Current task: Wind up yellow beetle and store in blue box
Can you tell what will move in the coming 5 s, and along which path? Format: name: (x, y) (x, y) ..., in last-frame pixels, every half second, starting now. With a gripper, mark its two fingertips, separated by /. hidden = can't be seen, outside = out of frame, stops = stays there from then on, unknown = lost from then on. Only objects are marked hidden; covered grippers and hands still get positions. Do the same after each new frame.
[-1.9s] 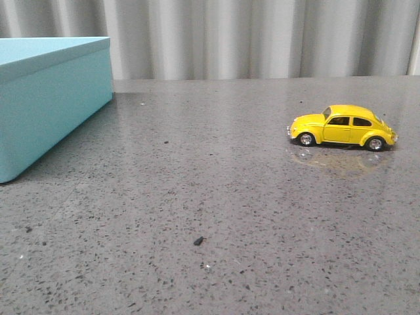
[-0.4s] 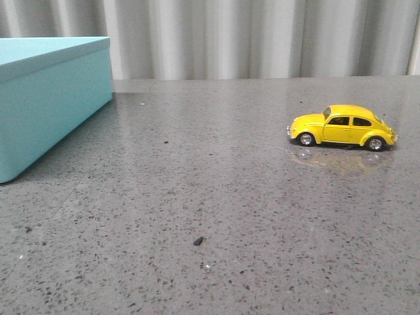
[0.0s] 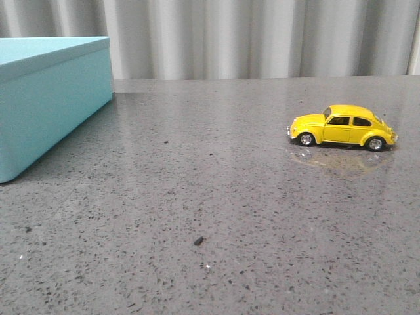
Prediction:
yellow toy beetle car: (343, 128) (343, 128) (343, 128) (343, 128) (343, 128) (343, 128) (343, 128) (342, 128) (337, 127) (341, 128) (357, 128)
robot's right gripper: outside outside outside outside outside (408, 48)/(408, 48) (352, 94)/(352, 94) (348, 120)/(348, 120) (345, 124)/(345, 124) (350, 125)/(350, 125) (369, 127)/(369, 127)

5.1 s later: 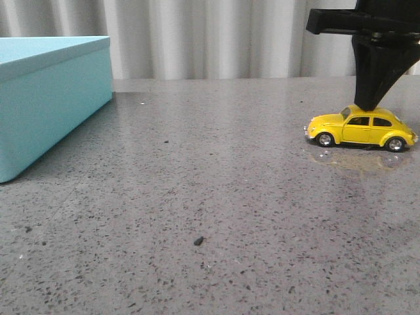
yellow toy beetle car: (361, 129) (387, 130) (402, 130) (382, 128) (272, 126) (167, 124) (147, 123) stops
robot's left gripper: outside outside outside outside outside outside outside outside outside (116, 19)/(129, 42) (156, 83)/(159, 111)
robot's right gripper: (370, 128)/(370, 128) (391, 131)/(391, 131) (405, 130)/(405, 130) outside outside outside outside outside outside outside outside

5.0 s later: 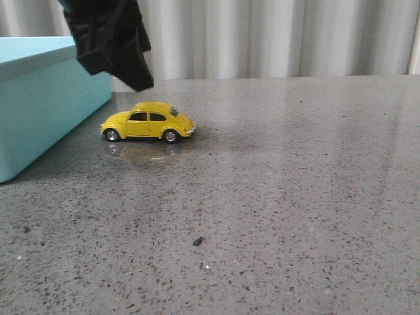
yellow toy beetle car: (148, 123) (148, 123) (148, 123) (148, 122) (149, 121) (152, 112) (155, 102) (161, 56) (127, 0) hidden (8, 56)
robot's left gripper: (156, 83)/(159, 111) (161, 118)/(160, 146) (164, 130)/(164, 158) (166, 137)/(166, 163) (167, 137)/(167, 163) (169, 133)/(170, 151) (171, 124)/(171, 142) (176, 69)/(178, 84) outside/(123, 4) (10, 4)/(20, 10) (26, 92)/(36, 95)

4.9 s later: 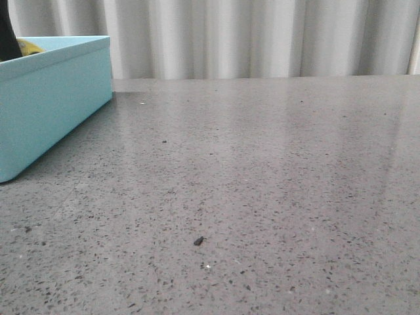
robot's left gripper: (22, 81)/(32, 84) (35, 122)/(45, 124) (39, 120)/(51, 122) (37, 121)/(53, 123) (37, 50)/(49, 50) outside outside outside outside outside outside

